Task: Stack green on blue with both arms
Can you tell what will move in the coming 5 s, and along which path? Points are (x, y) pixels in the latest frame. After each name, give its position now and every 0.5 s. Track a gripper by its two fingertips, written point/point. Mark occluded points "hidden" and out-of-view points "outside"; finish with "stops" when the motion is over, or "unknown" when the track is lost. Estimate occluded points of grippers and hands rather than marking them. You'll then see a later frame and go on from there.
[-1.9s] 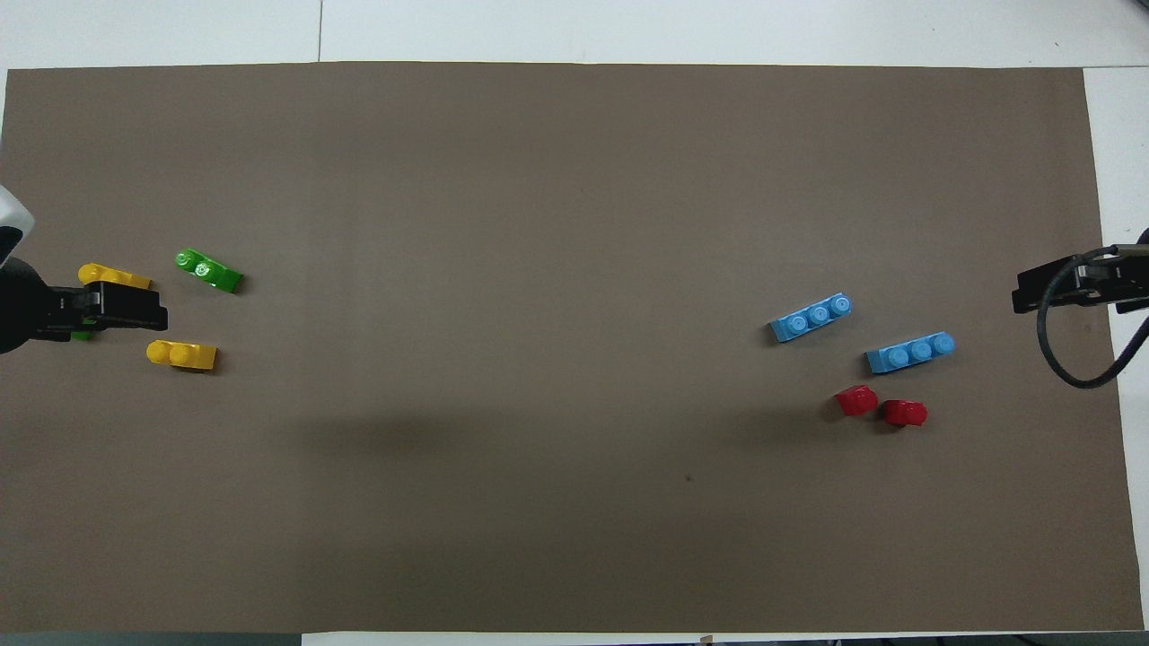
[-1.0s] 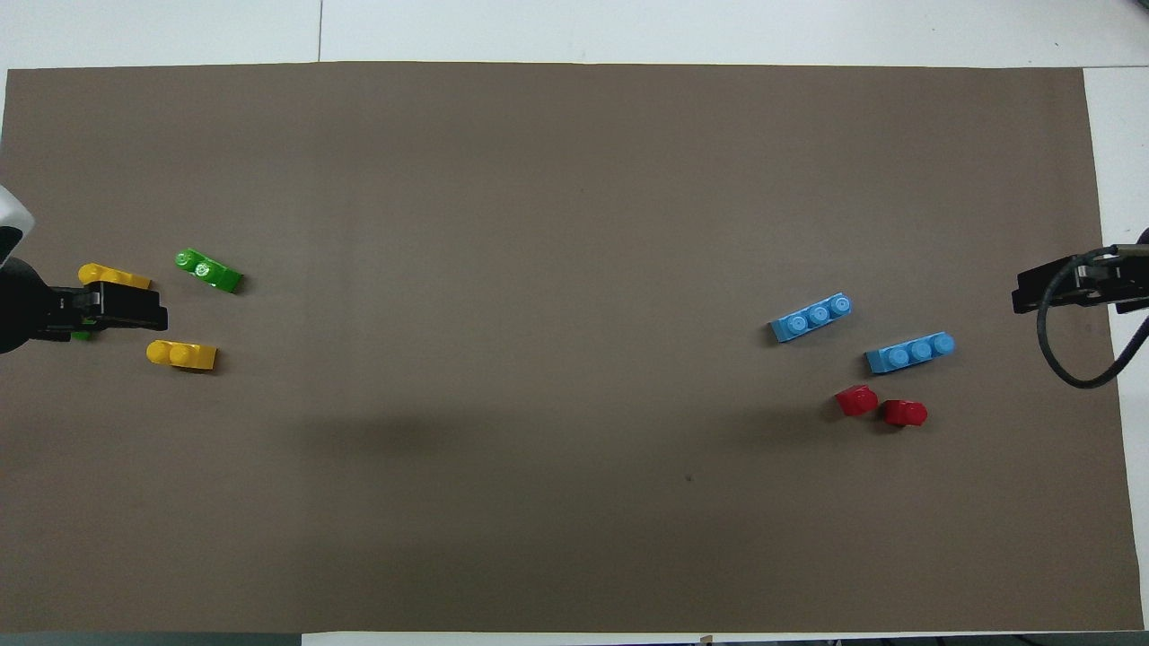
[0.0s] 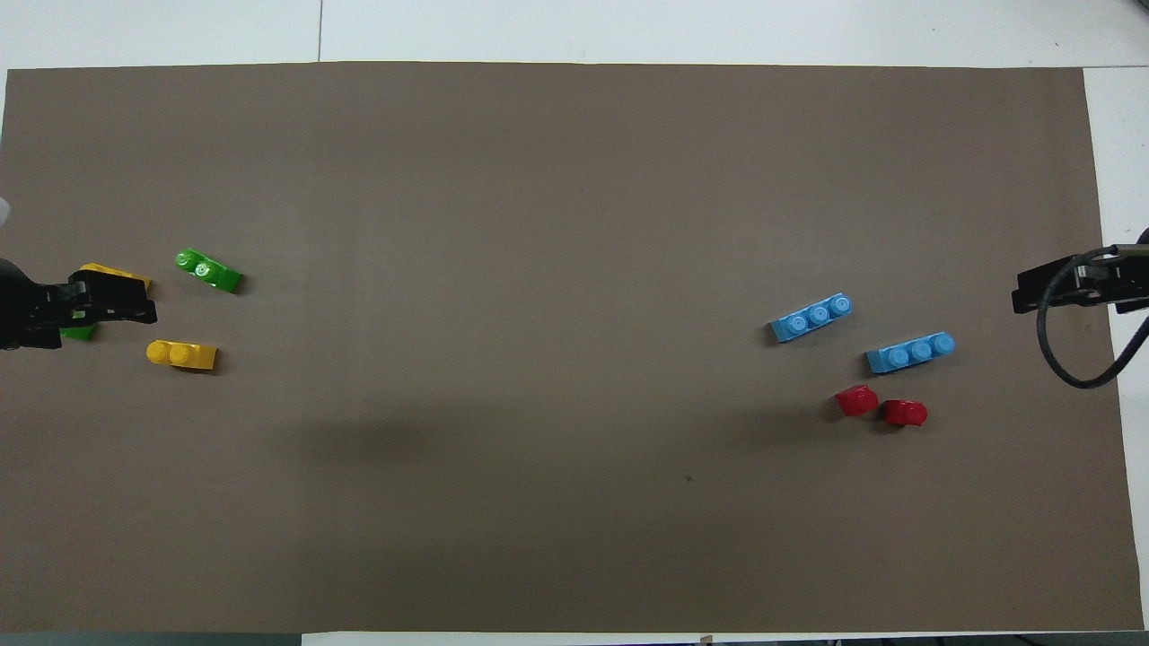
robot's left gripper: (143, 311)/(52, 335) (155, 286)/(83, 340) (166, 263)/(114, 323) (169, 247)/(130, 306) (185, 229)/(156, 288) (197, 232)/(173, 289) (200, 236)/(176, 293) (192, 239)/(171, 297) (202, 240)/(181, 297) stops
robot's right gripper: (1119, 302)/(1022, 302) (1113, 298)/(1017, 294) (1031, 296)/(956, 254) (917, 319)/(872, 255) (902, 331)/(861, 269) (901, 331)/(864, 270) (893, 334)/(858, 273) (874, 331)/(842, 271) (866, 329)/(836, 271) (848, 331)/(820, 272) (847, 333)/(820, 276)

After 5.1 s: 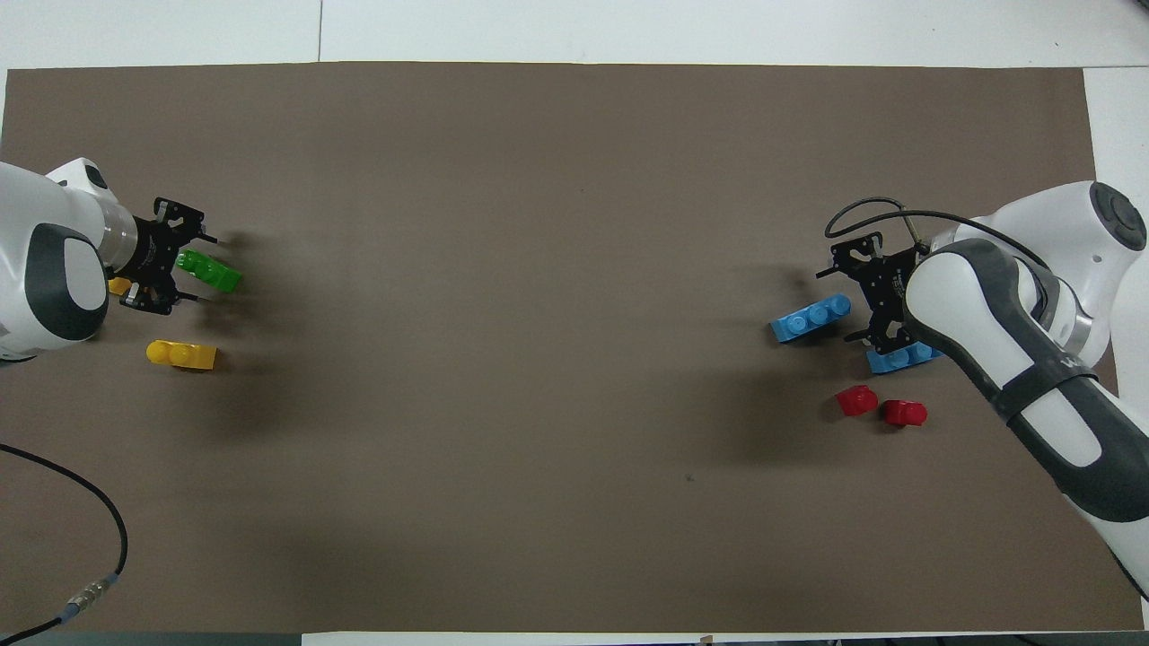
green brick: (208, 271) (208, 271) (212, 263) (214, 255) (241, 255) (328, 281) (399, 312) (416, 320) (430, 322) (460, 333) (495, 356)
long blue brick: (812, 318) (812, 318) (810, 319) (770, 314) (707, 320) (626, 339) (580, 353) (582, 361) (578, 368) (572, 377) (568, 382)
robot's left gripper: (204, 239)/(186, 292) (204, 253)/(195, 280) (210, 243)/(203, 264) (205, 232)/(196, 256) (245, 244)/(240, 271) (353, 278)/(352, 304) (403, 311)/(403, 338) (403, 307)/(405, 333) (426, 311)/(428, 338) (462, 330)/(467, 356) (486, 347)/(492, 372)
robot's right gripper: (847, 334)/(820, 276) (844, 336)/(820, 284) (826, 320)/(817, 299) (809, 308)/(800, 285) (713, 331)/(705, 306) (630, 356)/(623, 330) (595, 364)/(590, 339) (606, 370)/(603, 345) (597, 381)/(595, 357) (586, 391)/(584, 367) (585, 390)/(584, 366)

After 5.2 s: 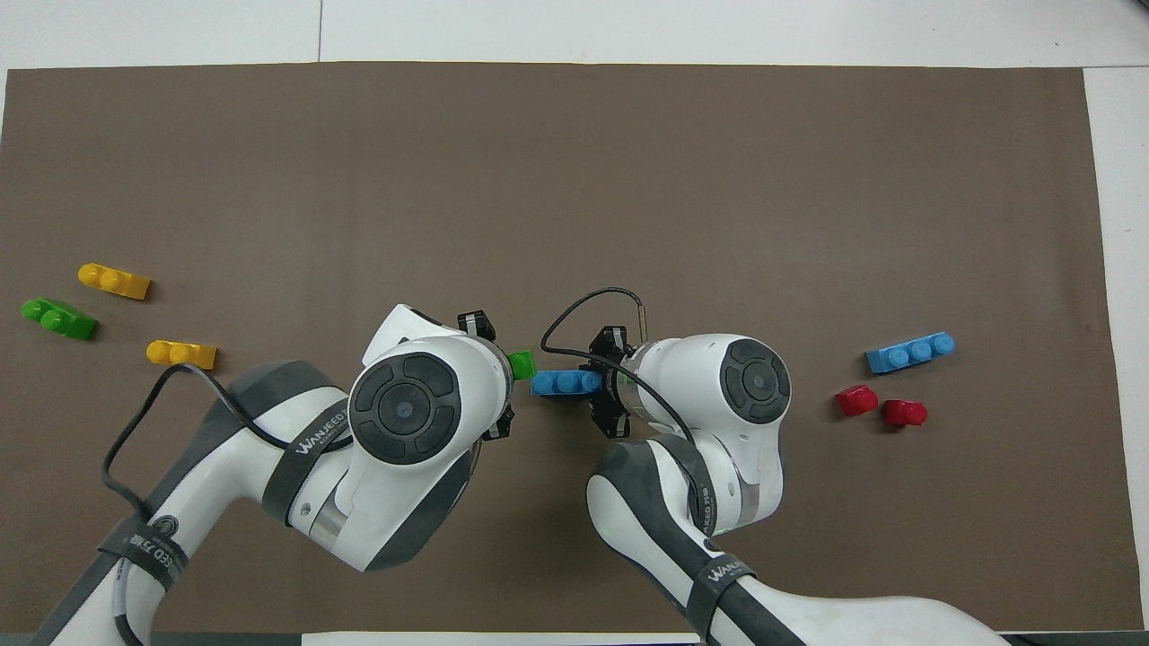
green brick: (505, 366) (521, 383) (531, 389) (543, 390) stops
robot's left gripper: (491, 353)/(497, 379) (509, 368)/(513, 393) (520, 375)/(524, 399) (528, 377)/(532, 401) (540, 381)/(544, 405) (541, 377)/(544, 400) (537, 372)/(539, 395) (532, 365)/(533, 403) (488, 327)/(488, 393) (394, 280)/(385, 346) (320, 263)/(282, 319)

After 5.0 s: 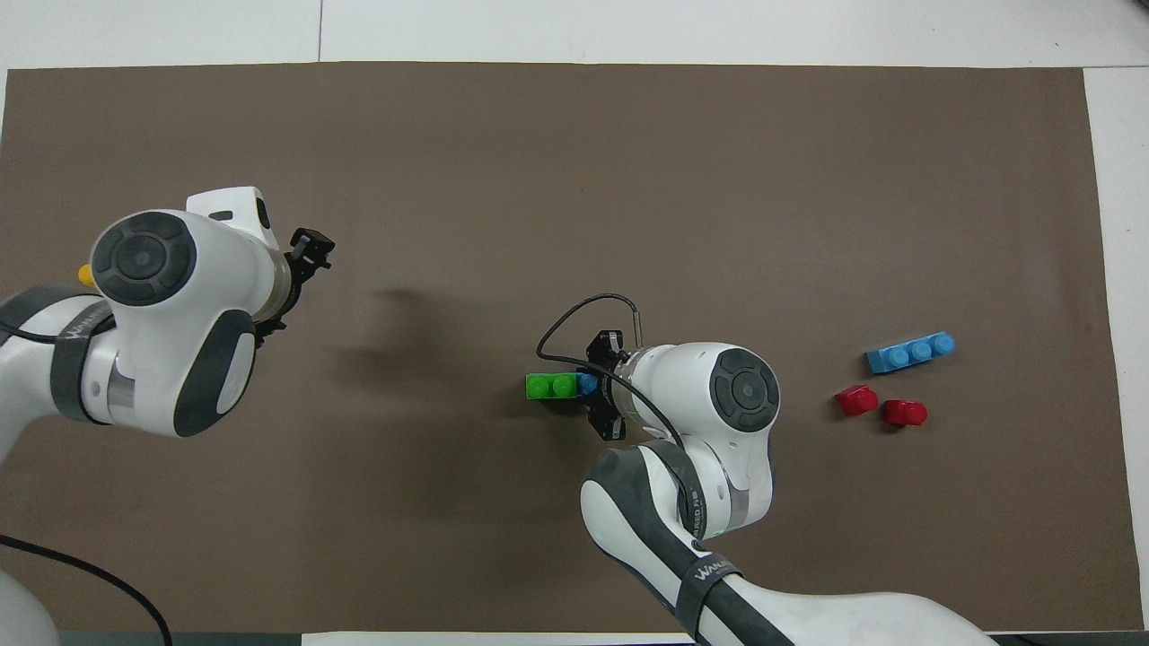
robot's left gripper: (320, 263)/(282, 319) (249, 254)/(180, 289) (204, 246)/(124, 263) (182, 256)/(91, 267) (178, 271)/(86, 277) (177, 269)/(84, 274) (172, 249)/(79, 254) (177, 241)/(87, 248) stops
robot's right gripper: (582, 395)/(581, 371) (593, 395)/(596, 337) (678, 371)/(672, 307) (791, 357)/(767, 295) (924, 333)/(867, 281) (968, 324)/(900, 279) (967, 323)/(900, 281) (1002, 312)/(924, 290) (1069, 320)/(978, 306) (1101, 323)/(1004, 313) (1113, 312)/(1014, 308)

